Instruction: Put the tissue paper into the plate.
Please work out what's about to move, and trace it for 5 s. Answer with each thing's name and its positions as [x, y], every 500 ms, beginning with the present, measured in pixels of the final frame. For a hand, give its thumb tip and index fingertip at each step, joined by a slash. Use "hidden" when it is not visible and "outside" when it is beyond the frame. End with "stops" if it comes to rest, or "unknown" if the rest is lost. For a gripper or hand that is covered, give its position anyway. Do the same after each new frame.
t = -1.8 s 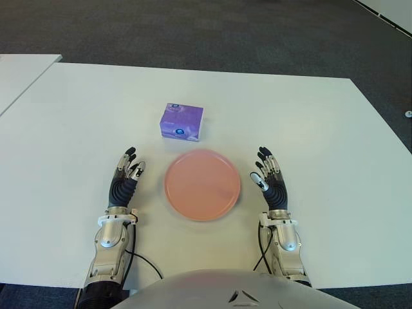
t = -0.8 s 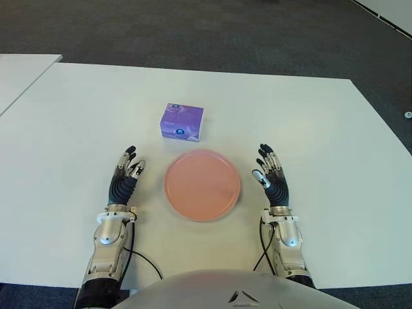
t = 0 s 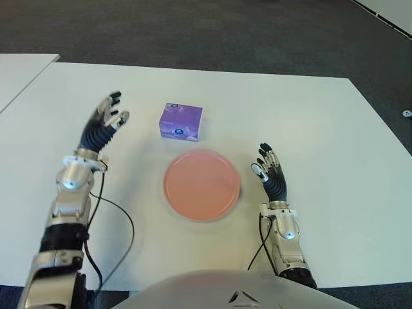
left robot hand: [127, 113]/[120, 93] [128, 94]/[118, 65] [149, 106]/[144, 76] [169, 119]/[170, 86] [179, 126]/[184, 94] [182, 131]/[190, 98] [180, 124]/[191, 91] [178, 120]/[189, 87] [178, 121]/[188, 88] [178, 124]/[187, 91] [179, 125]/[186, 93]
right robot hand: [252, 165]/[264, 144] [252, 163]/[264, 142] [250, 162]/[262, 142] [247, 162]/[260, 142] [246, 161]/[259, 141] [246, 160]/[258, 140] [243, 161]/[254, 140] [243, 161]/[253, 140] stops

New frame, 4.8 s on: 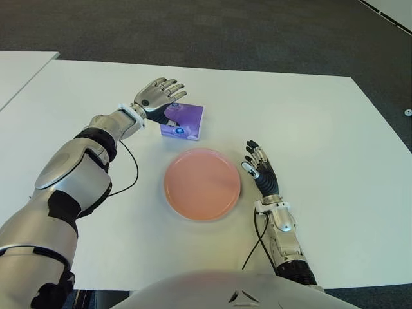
purple tissue pack: [182, 122] [182, 122] [182, 122] [182, 122] [183, 122] [185, 123] [188, 125] [191, 126] stops
left robot hand: [179, 125]/[187, 93] [180, 126]/[186, 94] [180, 130]/[183, 100] [179, 134]/[182, 105] [180, 139]/[183, 110] [182, 140]/[185, 112] [184, 141]/[188, 114] [186, 142]/[191, 116] [187, 142]/[191, 118] [189, 143]/[191, 118] [191, 142]/[190, 117]
right robot hand: [243, 162]/[250, 141] [242, 162]/[250, 141] [243, 163]/[250, 142] [241, 165]/[250, 144] [242, 168]/[252, 146] [243, 171]/[254, 149] [243, 172]/[255, 151] [242, 174]/[255, 153] [241, 176]/[253, 154] [241, 179]/[252, 155] [241, 180]/[251, 155]

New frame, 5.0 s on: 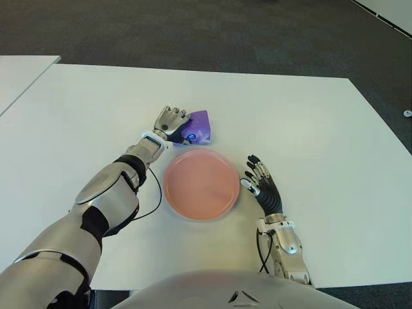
purple tissue pack: [191, 128] [189, 124] [192, 96] [202, 87] [215, 122] [218, 155] [214, 168] [213, 170] [210, 176] [209, 178] [207, 177]
left robot hand: [191, 142]/[190, 117] [191, 136]/[184, 112] [194, 110]/[183, 80] [200, 107]/[190, 70] [206, 141]/[210, 102] [202, 168]/[216, 131] [200, 181]/[215, 148] [198, 183]/[216, 152] [195, 184]/[215, 158] [192, 183]/[214, 160] [190, 182]/[211, 158]
right robot hand: [241, 180]/[251, 155] [241, 179]/[250, 154] [241, 176]/[250, 151] [242, 174]/[251, 151] [243, 172]/[253, 150] stops

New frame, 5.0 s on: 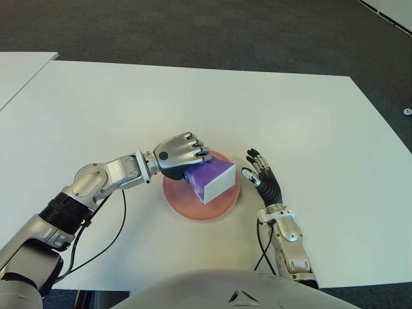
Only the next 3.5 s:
purple tissue pack: [207, 177] [206, 176] [199, 177] [193, 178] stops
left robot hand: [190, 182]/[211, 158] [189, 183]/[210, 157] [189, 190]/[210, 155] [190, 189]/[210, 147] [190, 179]/[210, 135] [190, 169]/[209, 123] [155, 126]/[157, 73] [114, 113]/[113, 72]

